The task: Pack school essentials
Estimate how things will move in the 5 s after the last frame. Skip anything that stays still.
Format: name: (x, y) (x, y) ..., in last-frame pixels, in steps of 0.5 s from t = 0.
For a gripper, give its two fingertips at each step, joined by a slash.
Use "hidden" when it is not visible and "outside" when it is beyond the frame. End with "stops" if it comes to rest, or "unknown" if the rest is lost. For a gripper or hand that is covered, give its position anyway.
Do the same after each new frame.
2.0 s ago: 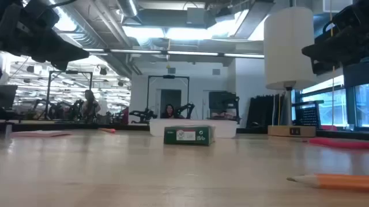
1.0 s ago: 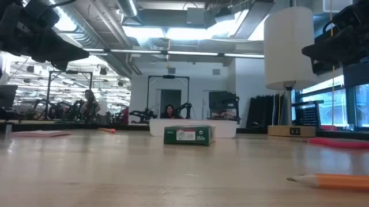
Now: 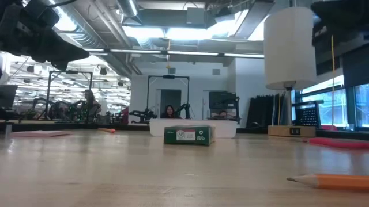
robot's left gripper: (87, 57)/(87, 57) (87, 57)/(87, 57) (87, 57)/(87, 57) (89, 57)/(89, 57) (93, 6)/(93, 6) outside (92, 6)/(92, 6) (91, 1)/(91, 1) (98, 5)/(98, 5) outside outside
robot's right gripper: (313, 4)/(312, 4) outside outside outside outside outside (301, 10)/(301, 10) (295, 15)/(297, 23) (296, 21)/(305, 31) (315, 56)/(324, 62) (338, 77)/(347, 82)

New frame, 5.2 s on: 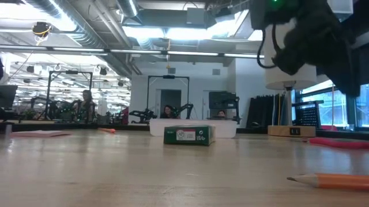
pink-handled scissors: (336, 143) (336, 143) (336, 143) (336, 143) (335, 142) (332, 142) (330, 136) (324, 124) (290, 102) (235, 91) (209, 105)
robot's left gripper: outside (134, 1)/(134, 1) (134, 2)/(134, 2) (134, 1)/(134, 1) (134, 1)/(134, 1) (134, 1)/(134, 1) (134, 1)/(134, 1) (134, 1)/(134, 1) (134, 1)/(134, 1) (134, 1)/(134, 1) (135, 4)/(135, 4)
robot's right gripper: (350, 95)/(358, 99) (358, 129)/(365, 130) (335, 132)/(342, 133) (340, 144)/(347, 144) (344, 152)/(349, 152) (347, 152)/(347, 152) (340, 145)/(341, 145) (350, 126)/(351, 126) (301, 102)/(302, 102) (242, 95)/(243, 95) (212, 112)/(213, 112)

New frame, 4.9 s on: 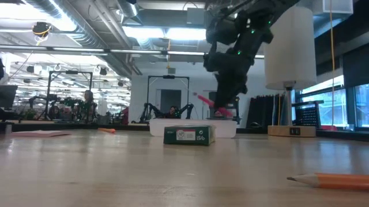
pink-handled scissors: (210, 103) (201, 110) (206, 113) (213, 117) (217, 121) (220, 127) (223, 132) stops
translucent plastic pencil box: (193, 128) (193, 128) (200, 125) (207, 126) (210, 129) stops
robot's left gripper: (134, 4)/(134, 4) (135, 4)/(135, 4) (135, 4)/(135, 4) (135, 4)/(135, 4) (135, 4)/(135, 4) (135, 5)/(135, 5) (135, 4)/(135, 4) (135, 4)/(135, 4) (134, 5)/(134, 5) (133, 5)/(133, 5) (125, 6)/(125, 6)
robot's right gripper: (215, 109)/(215, 109) (214, 120)/(215, 121) (225, 123)/(226, 124) (230, 126)/(230, 126) (230, 125)/(231, 126) (230, 125)/(230, 126) (230, 125)/(231, 126) (231, 126)/(231, 126) (231, 125)/(232, 126) (231, 99)/(232, 102) (242, 42)/(241, 49)

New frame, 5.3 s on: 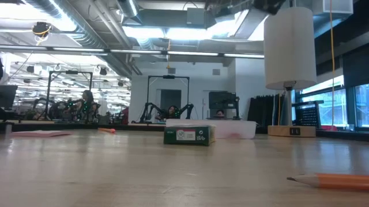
robot's left gripper: (124, 2)/(124, 2) outside outside outside outside outside stops
robot's right gripper: outside/(272, 3) outside outside outside outside outside outside outside outside outside outside

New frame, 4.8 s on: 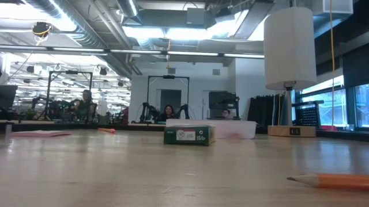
orange pencil with pink eraser: (341, 181) (344, 181) (336, 172) (323, 149) (307, 114) (290, 74) (258, 64) (222, 74) (206, 87) (206, 109) (208, 122)
robot's right gripper: outside outside outside outside outside outside (299, 63)/(297, 65) (261, 79)/(260, 79) (239, 94)/(239, 93) (240, 113)/(240, 112) (242, 123)/(241, 122)

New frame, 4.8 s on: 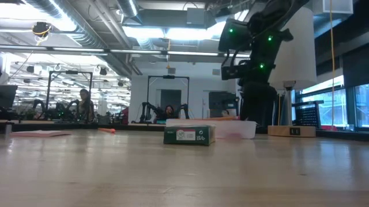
orange pencil with pink eraser: (208, 120) (209, 126) (209, 127) (208, 131) (208, 132) (208, 132) (208, 132) hidden hidden hidden hidden
green and yellow crayon box: (189, 135) (189, 135) (189, 135) (189, 135) (189, 135) (189, 135) (189, 135) (192, 135) (208, 136) (233, 136) (240, 136)
robot's right gripper: (241, 120)/(241, 119) (242, 124)/(242, 123) (239, 125)/(239, 124) (239, 125)/(238, 122) (226, 96)/(226, 95) (218, 53)/(211, 58) (189, 91)/(185, 90) (202, 124)/(197, 121) (224, 130)/(217, 128) (258, 130)/(248, 128) (251, 102)/(243, 103)

